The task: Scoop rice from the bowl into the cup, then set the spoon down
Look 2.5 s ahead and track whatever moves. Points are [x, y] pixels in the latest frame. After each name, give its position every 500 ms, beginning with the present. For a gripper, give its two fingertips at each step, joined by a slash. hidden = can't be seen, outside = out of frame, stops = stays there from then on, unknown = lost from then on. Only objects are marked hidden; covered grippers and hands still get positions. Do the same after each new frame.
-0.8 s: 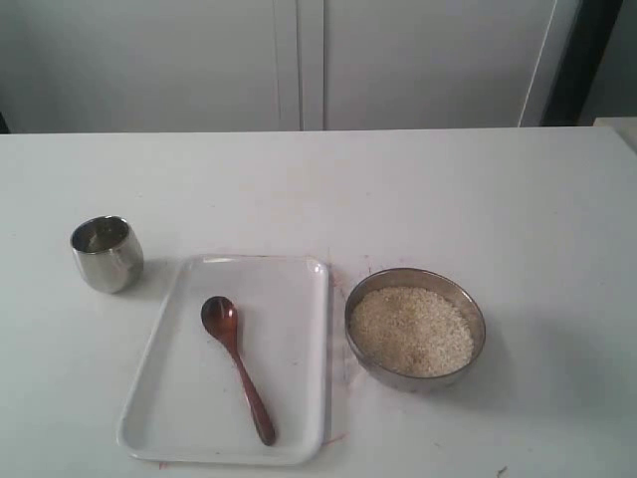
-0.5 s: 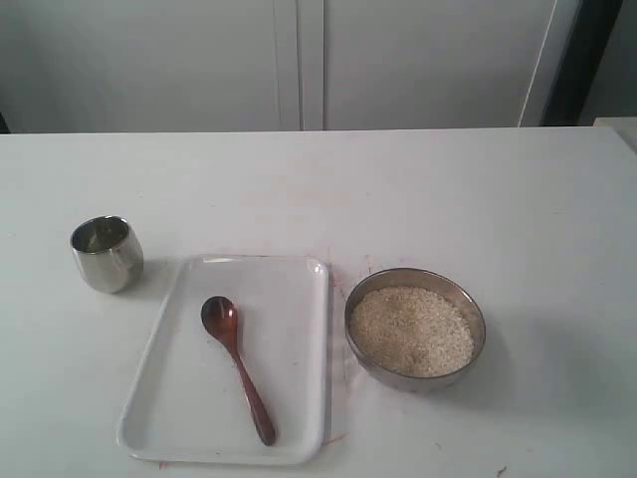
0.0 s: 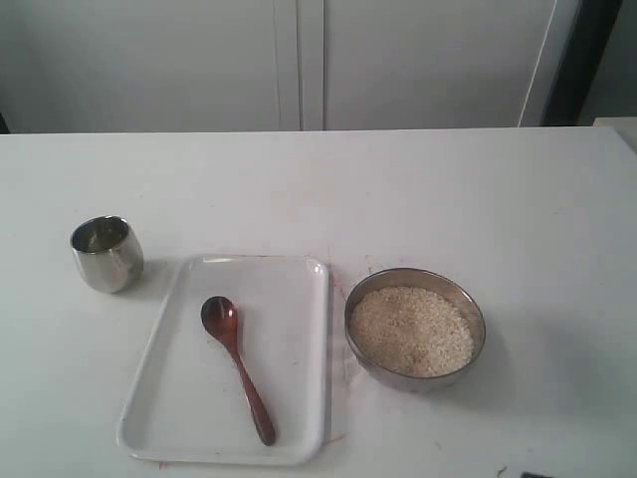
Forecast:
robot's right gripper: outside [633, 350]/[633, 350] outside outside stops

